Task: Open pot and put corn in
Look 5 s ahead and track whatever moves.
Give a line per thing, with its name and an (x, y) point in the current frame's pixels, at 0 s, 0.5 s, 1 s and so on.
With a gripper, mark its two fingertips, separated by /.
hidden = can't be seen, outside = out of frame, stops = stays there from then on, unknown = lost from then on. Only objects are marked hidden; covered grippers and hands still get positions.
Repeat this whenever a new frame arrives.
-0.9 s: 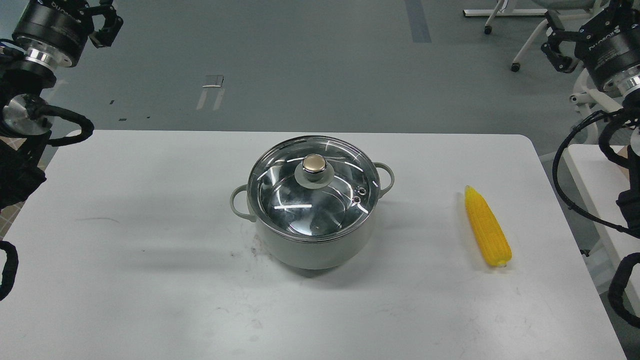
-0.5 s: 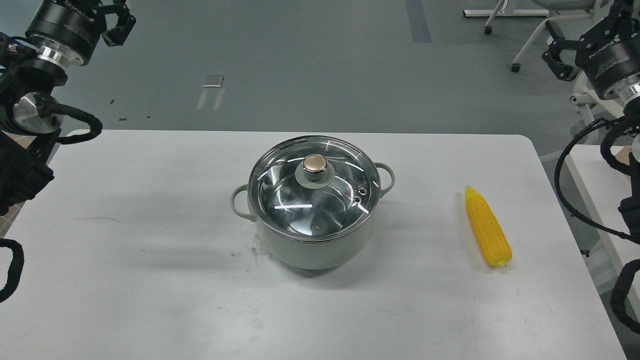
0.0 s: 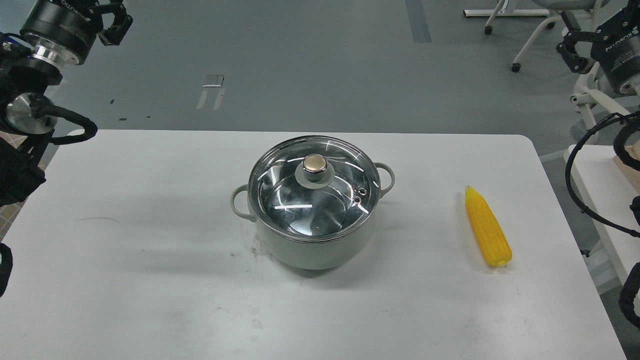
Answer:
glass pot lid: (314, 187) (314, 187) (314, 187) (314, 187) (314, 186) (296, 186) (203, 200) (111, 213) (103, 228) (104, 235) (102, 237)
robot's left gripper: outside outside (325, 169)/(308, 132) (332, 171)/(318, 148) (329, 167)/(318, 150) (327, 160)/(321, 151) (197, 77)/(188, 70) (104, 176)/(94, 172) (107, 206)/(94, 203) (111, 215)/(79, 207) (74, 133)/(40, 140)
robot's right gripper: outside/(569, 7) outside/(579, 12) outside/(586, 11) outside/(585, 17) outside/(588, 16) outside/(588, 18) outside/(587, 24) outside/(582, 35) outside/(581, 39) outside/(582, 42) outside/(619, 49)

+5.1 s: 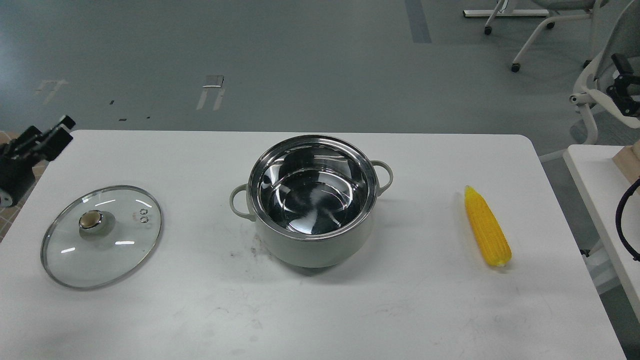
yellow corn cob: (488, 227) (488, 227) (488, 227) (488, 227) (476, 218) (469, 142) (372, 148) (326, 169) (312, 198) (309, 205) (309, 205)
robot's left gripper: (60, 98)/(34, 114) outside/(68, 0) outside outside outside outside outside outside outside outside outside
robot's right gripper: outside/(622, 54) (611, 37)/(585, 83) (525, 141)/(556, 156) (474, 218)/(504, 218) (468, 222)/(476, 222) (481, 163)/(481, 163) (347, 135)/(347, 135) (309, 164)/(326, 157) (302, 181)/(337, 166) (323, 49)/(358, 58) outside

